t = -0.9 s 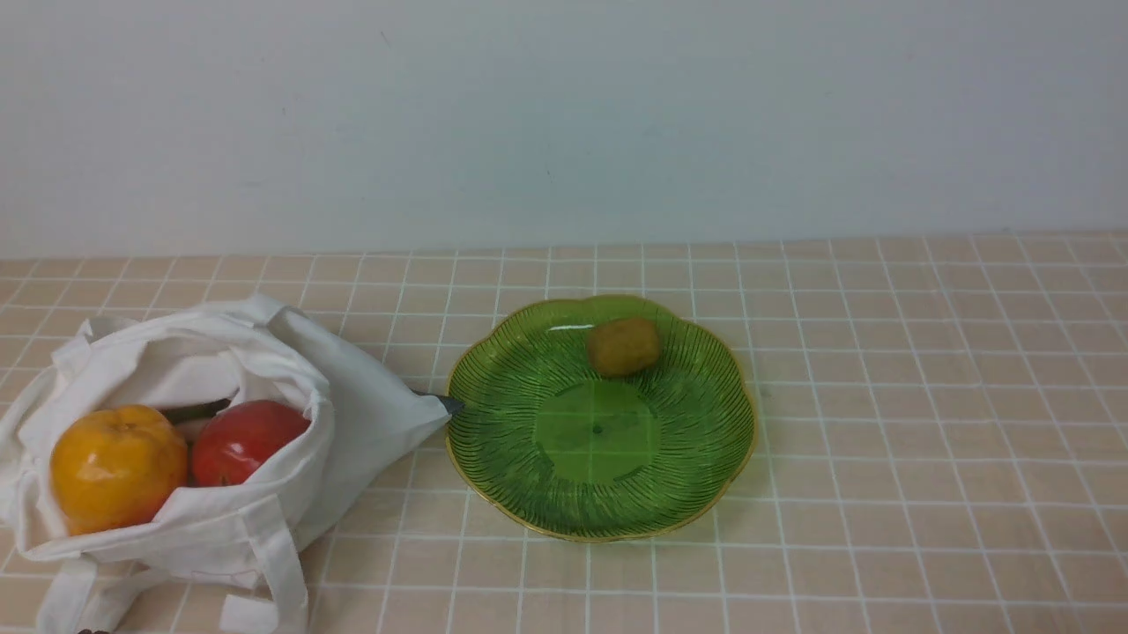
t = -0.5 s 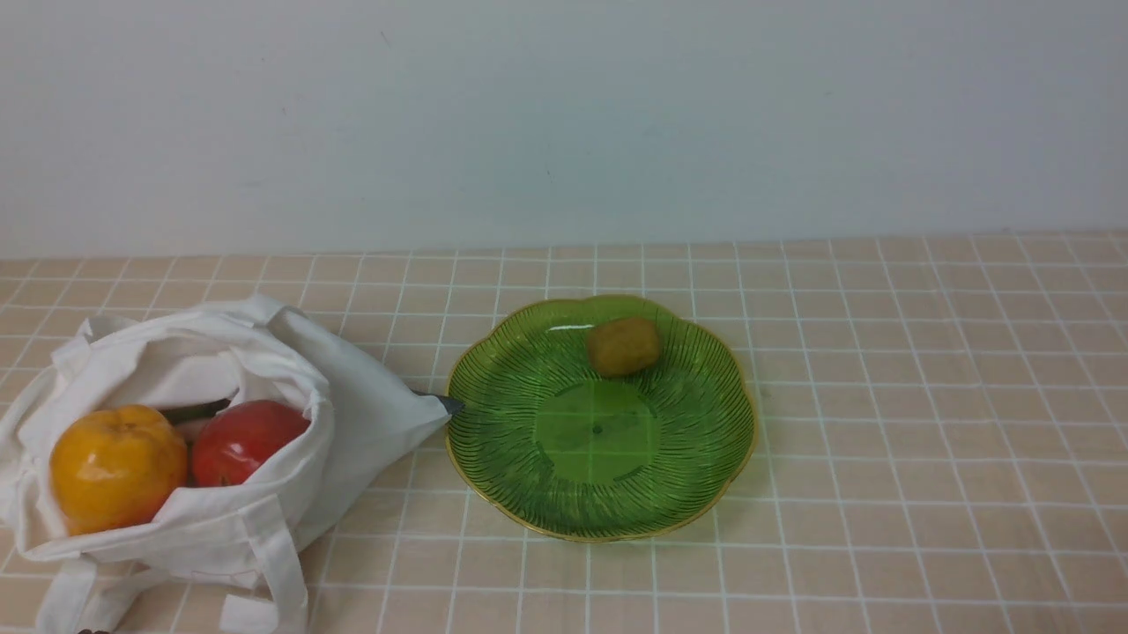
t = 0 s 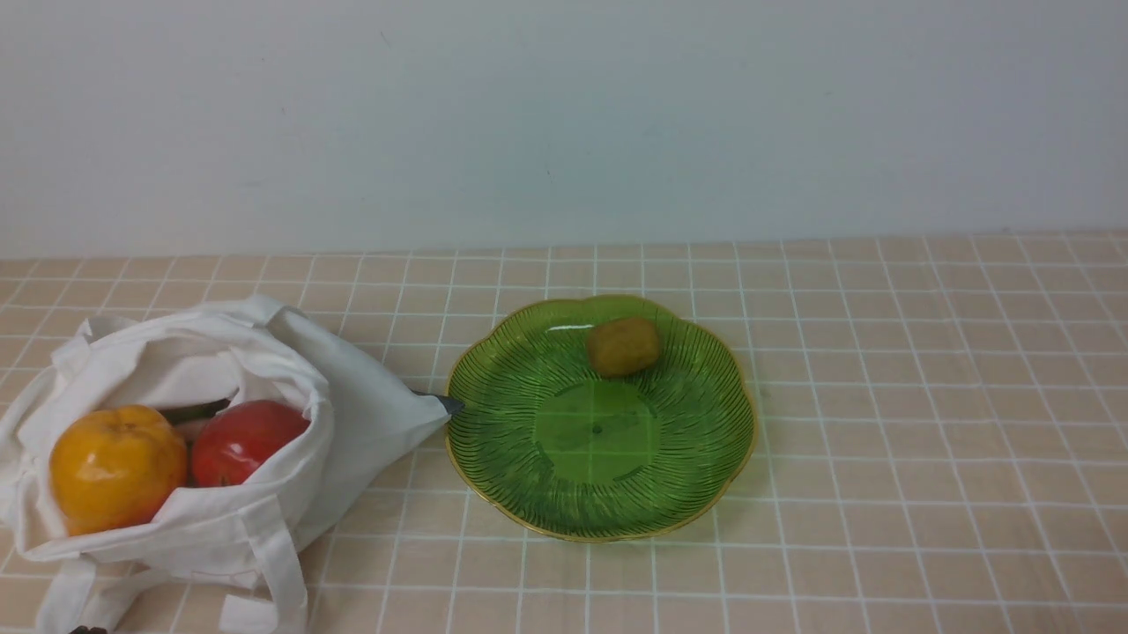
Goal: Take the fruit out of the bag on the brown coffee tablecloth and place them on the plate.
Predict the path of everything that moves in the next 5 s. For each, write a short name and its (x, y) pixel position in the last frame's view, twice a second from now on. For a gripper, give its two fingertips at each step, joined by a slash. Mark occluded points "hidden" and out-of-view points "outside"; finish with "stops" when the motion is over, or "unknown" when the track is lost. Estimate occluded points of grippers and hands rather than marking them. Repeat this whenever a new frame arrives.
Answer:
yellow-red pear: (118, 472) (118, 472) (118, 472) (118, 472) (118, 472) (118, 475) (115, 481) (108, 457) (243, 333) (569, 403) (544, 397)
robot's left gripper: outside (17, 537)/(17, 537) (171, 448)/(171, 448) (54, 492)/(59, 492) (81, 436)/(101, 438) (68, 421)/(169, 447) (68, 435)/(168, 459) (63, 433)/(155, 450) (163, 294)/(254, 309) (522, 362)/(597, 380) (538, 375)/(620, 383)

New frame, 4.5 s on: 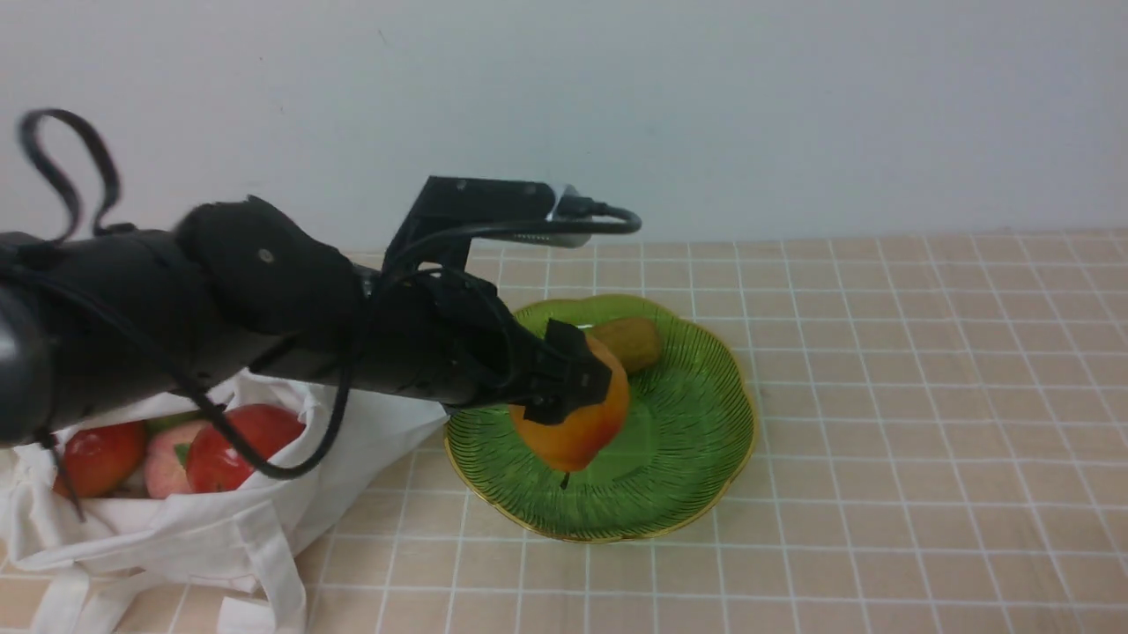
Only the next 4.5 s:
yellow-red pear: (569, 403) (544, 397) (518, 390) stops
robot's left gripper: (522, 362)/(597, 380) (538, 375)/(620, 383) (471, 299)/(502, 301) (13, 216)/(13, 216) outside outside (10, 628)/(10, 628) outside stops

